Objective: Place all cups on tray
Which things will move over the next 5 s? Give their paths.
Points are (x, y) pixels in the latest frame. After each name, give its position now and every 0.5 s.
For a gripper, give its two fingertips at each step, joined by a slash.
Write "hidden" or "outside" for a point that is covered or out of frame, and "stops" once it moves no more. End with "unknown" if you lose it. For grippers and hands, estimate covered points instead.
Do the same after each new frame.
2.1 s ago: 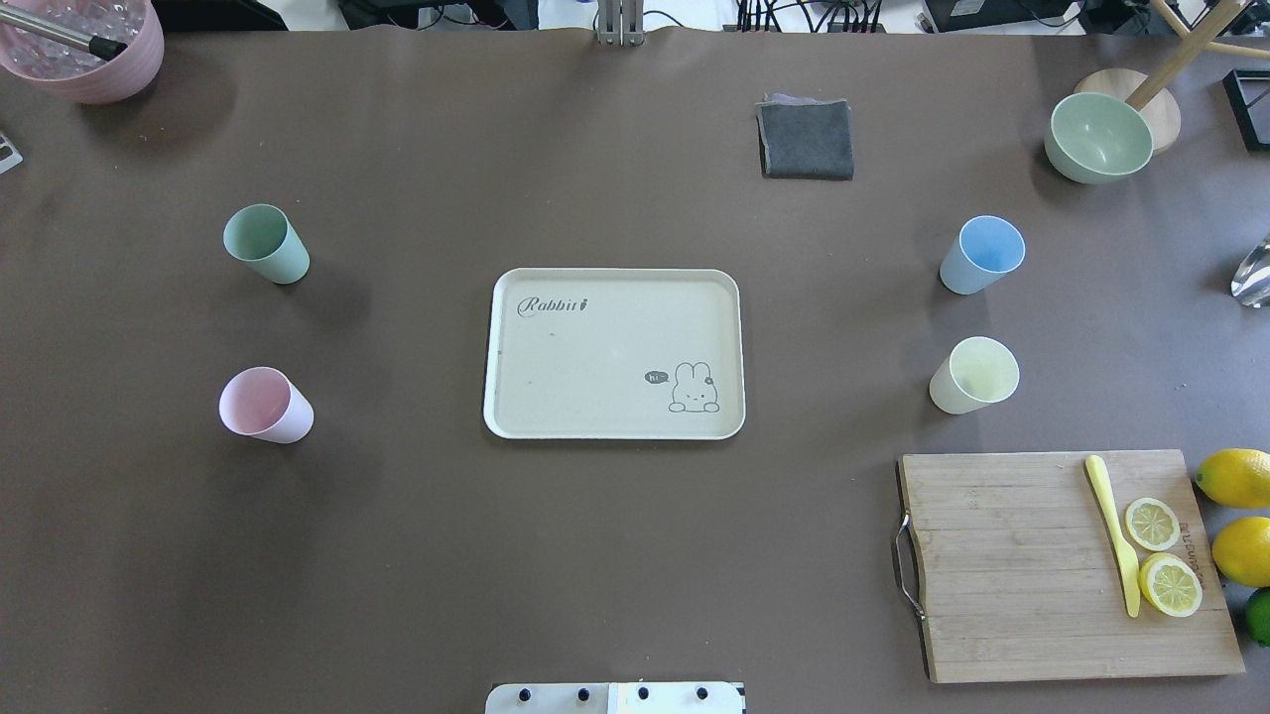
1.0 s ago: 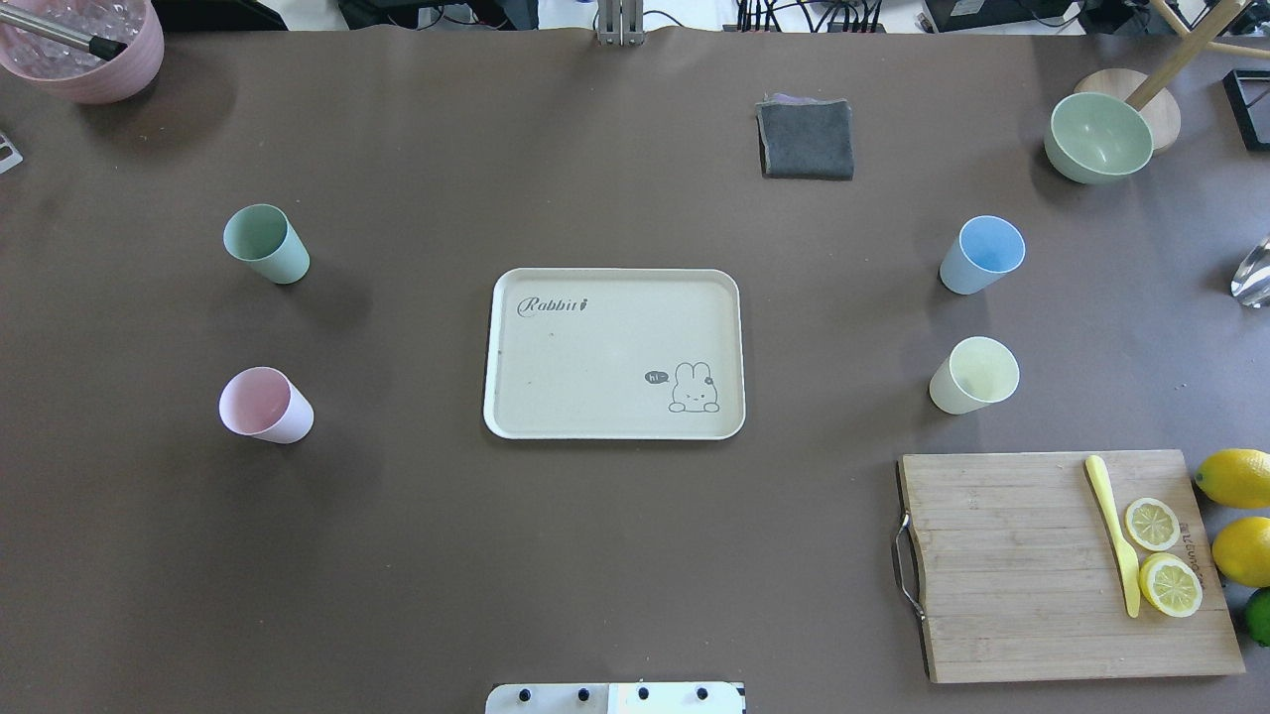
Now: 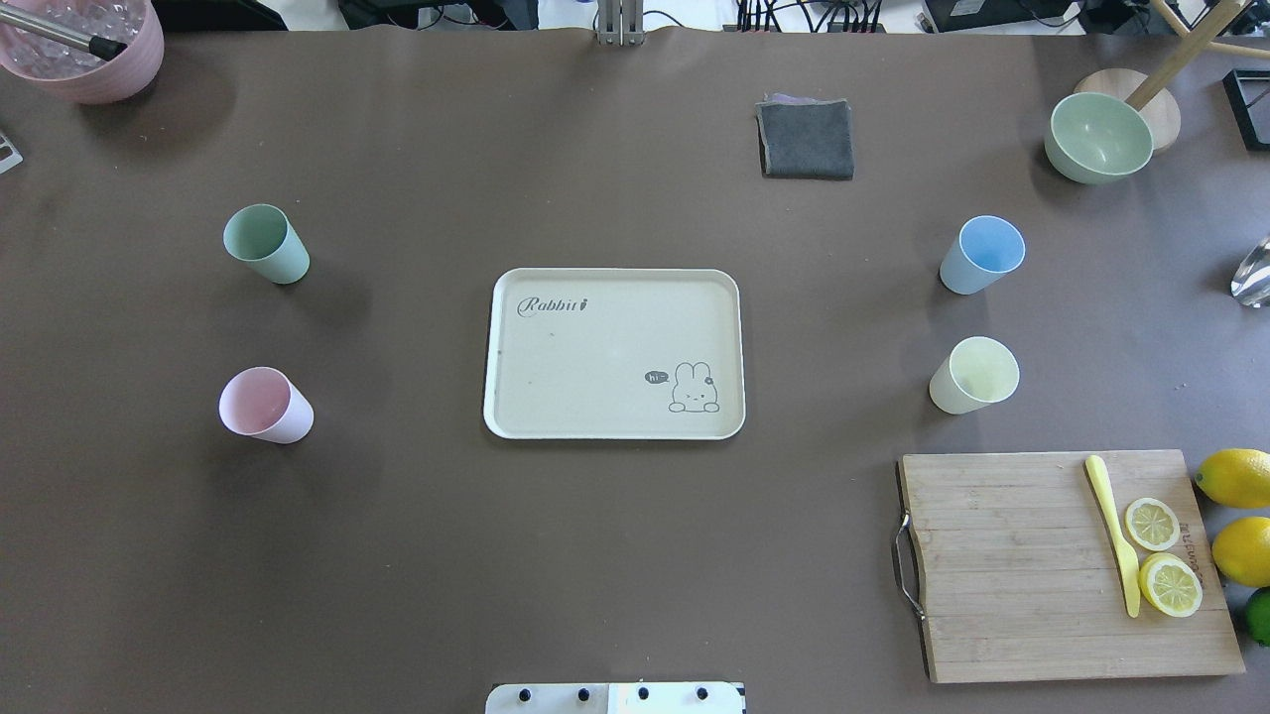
pink cup: (266, 405) (266, 405) (266, 405) (266, 405) (277, 399) (352, 371) (464, 351) (530, 380) stops
robot's left gripper: outside outside (90, 309)/(154, 310) (191, 375)/(253, 381) (237, 397)/(253, 399) (319, 362)/(321, 362) (465, 355)/(467, 355) (498, 380)/(500, 380) (469, 362)/(516, 360) (405, 305)/(481, 303) (388, 289)/(464, 288)
robot's right gripper: outside (1253, 242)/outside (1150, 259)/(1227, 269) (1115, 258)/(1192, 267) (1116, 257)/(1193, 265) (1118, 258)/(1195, 266) (1100, 242)/(1176, 250) (1083, 225)/(1158, 233) (1071, 210)/(1145, 217) (1045, 187)/(1117, 193) (1002, 247)/(1067, 247)

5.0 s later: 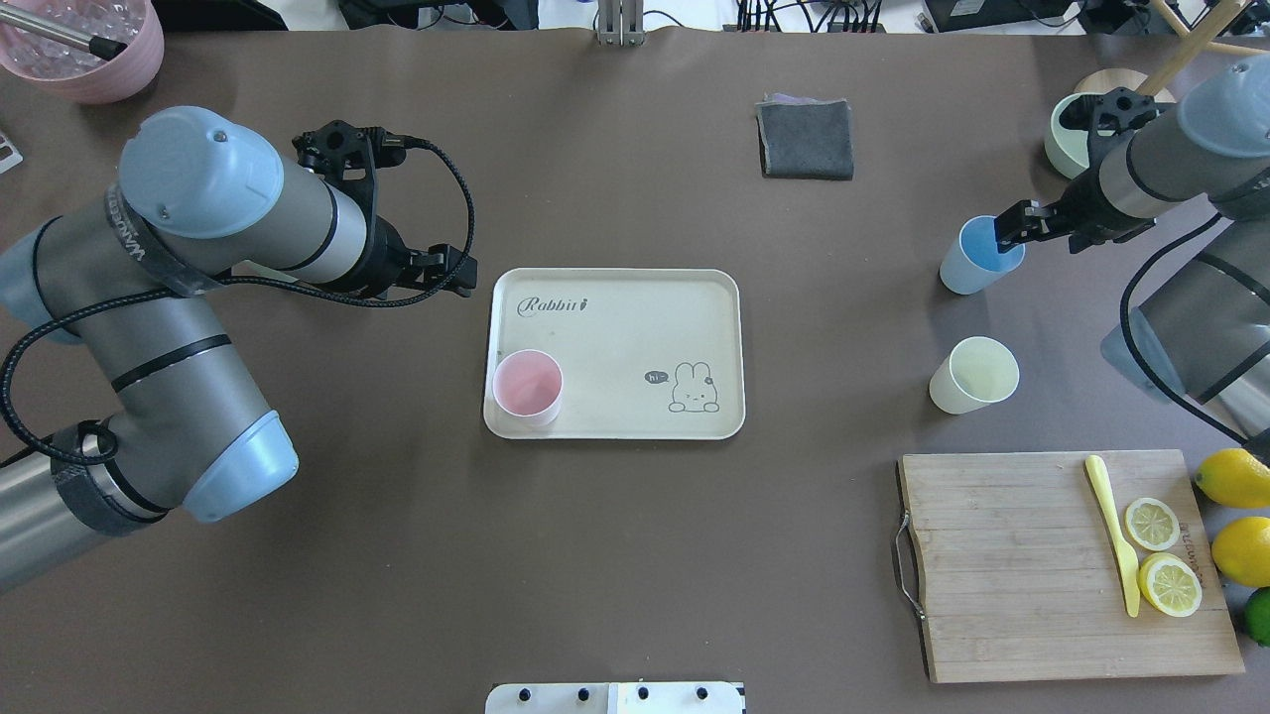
blue cup: (982, 254) (974, 250) (917, 222) (796, 260) (710, 291) (708, 301) stops
green cup: (266, 242) (266, 242) (266, 242) (266, 242) (266, 242) (266, 242) (266, 242) (266, 242) (273, 239) (296, 228) (379, 249)
robot's left gripper: (388, 289)/(464, 288) (383, 287)/(459, 285) (352, 266)/(428, 268) (245, 209)/(318, 222) (213, 190)/(285, 207) (208, 192)/(281, 209) (173, 177)/(244, 198) (187, 196)/(250, 216) (224, 229)/(269, 245) (272, 229)/(274, 229) (368, 237)/(370, 237)
robot's right gripper: (1002, 247)/(1067, 247) (1001, 261)/(1018, 261) (937, 229)/(939, 229) (800, 257)/(803, 258) (736, 298)/(738, 299) (711, 281)/(745, 291) (739, 220)/(817, 242) (870, 202)/(958, 218) (950, 223)/(1040, 230) (1023, 262)/(1110, 263) (1072, 304)/(1152, 304)

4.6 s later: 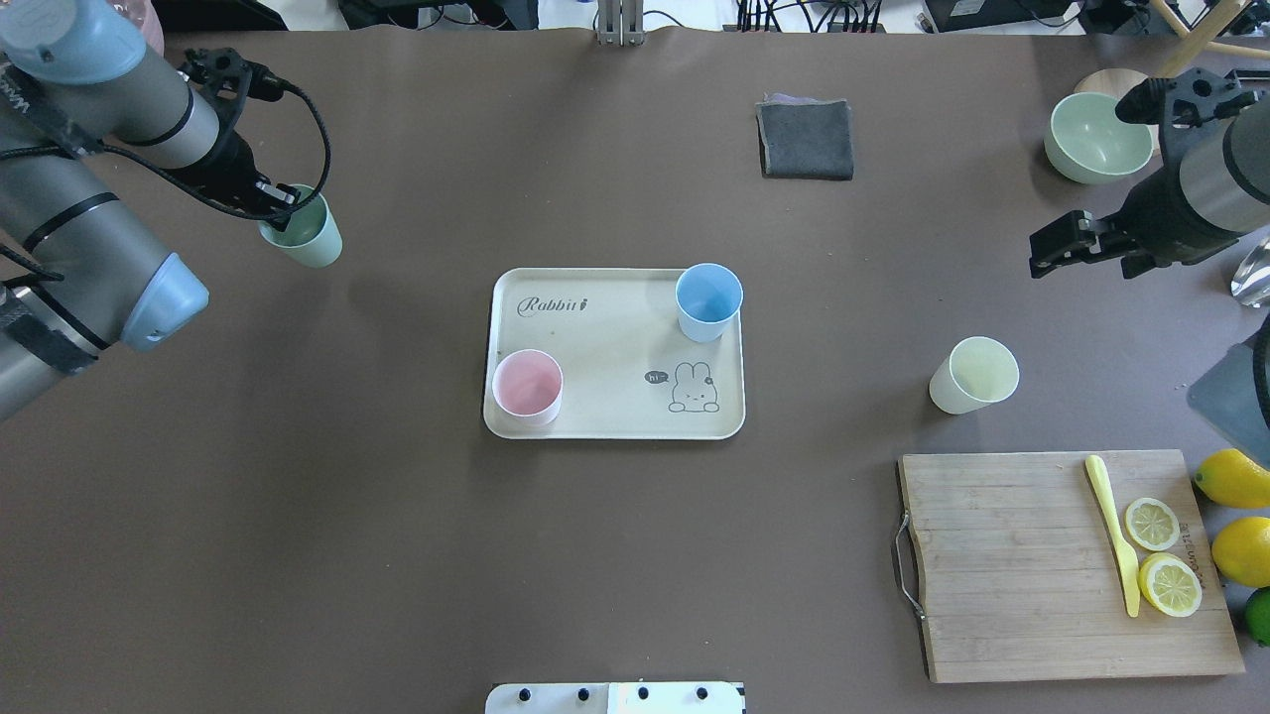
green cup: (300, 226) (392, 253) (485, 280) (512, 287) stops
pale yellow cup: (974, 375) (974, 375) (974, 375) (974, 375) (974, 375) (974, 375) (957, 367) (927, 356) (821, 350) (712, 383) (712, 383)
robot's left gripper: (279, 224)/(281, 225) (389, 246)/(391, 246) (477, 287)/(479, 287) (488, 274)/(523, 279) (444, 226)/(514, 233) (365, 195)/(435, 205) (359, 193)/(428, 202) (353, 186)/(423, 195) (346, 180)/(416, 189) stops
robot's right gripper: (1033, 269)/(1119, 269) (1074, 307)/(1154, 307) (1074, 309)/(1153, 309) (1071, 309)/(1149, 309) (1056, 314)/(1134, 313) (997, 350)/(1068, 350) (995, 379)/(1020, 379) (949, 358)/(952, 358) (807, 363)/(810, 364) (737, 388)/(742, 389) (715, 333)/(772, 349)

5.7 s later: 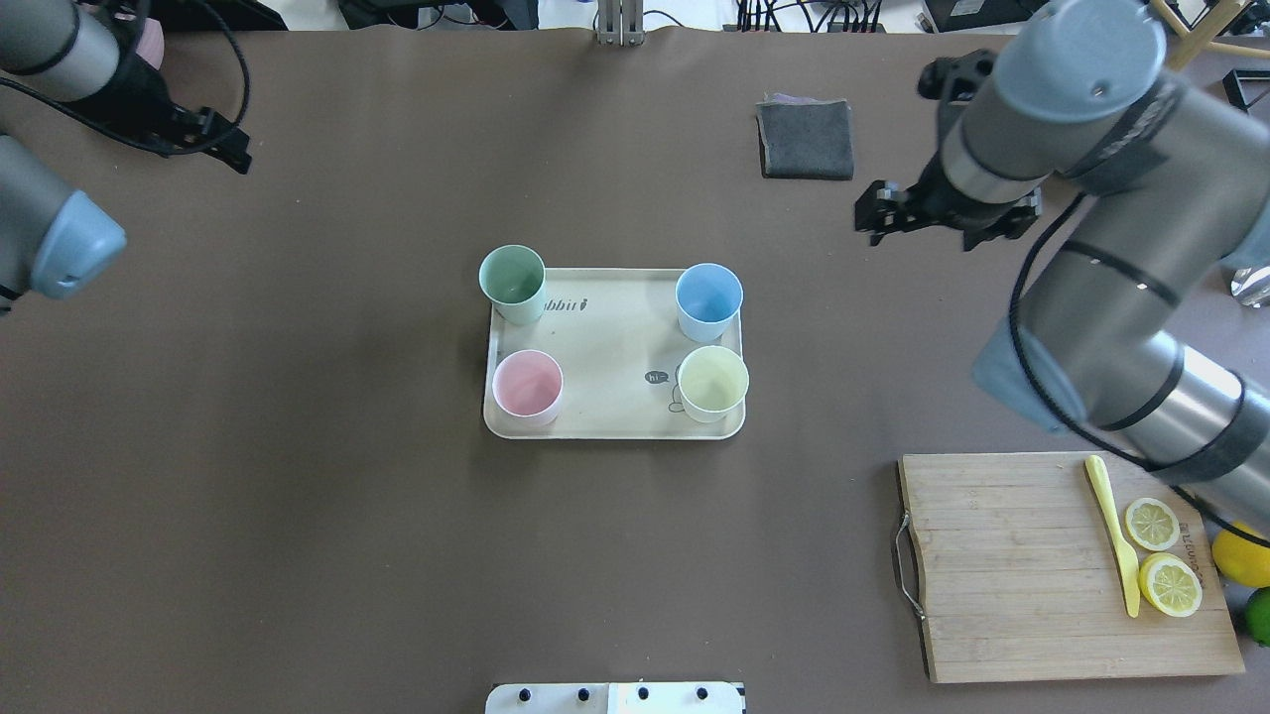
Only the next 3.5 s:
robot's left gripper: (138, 139)/(212, 157) outside outside outside outside outside stops
robot's right gripper: (921, 225)/(1008, 224) (1224, 178)/outside outside outside outside outside outside outside

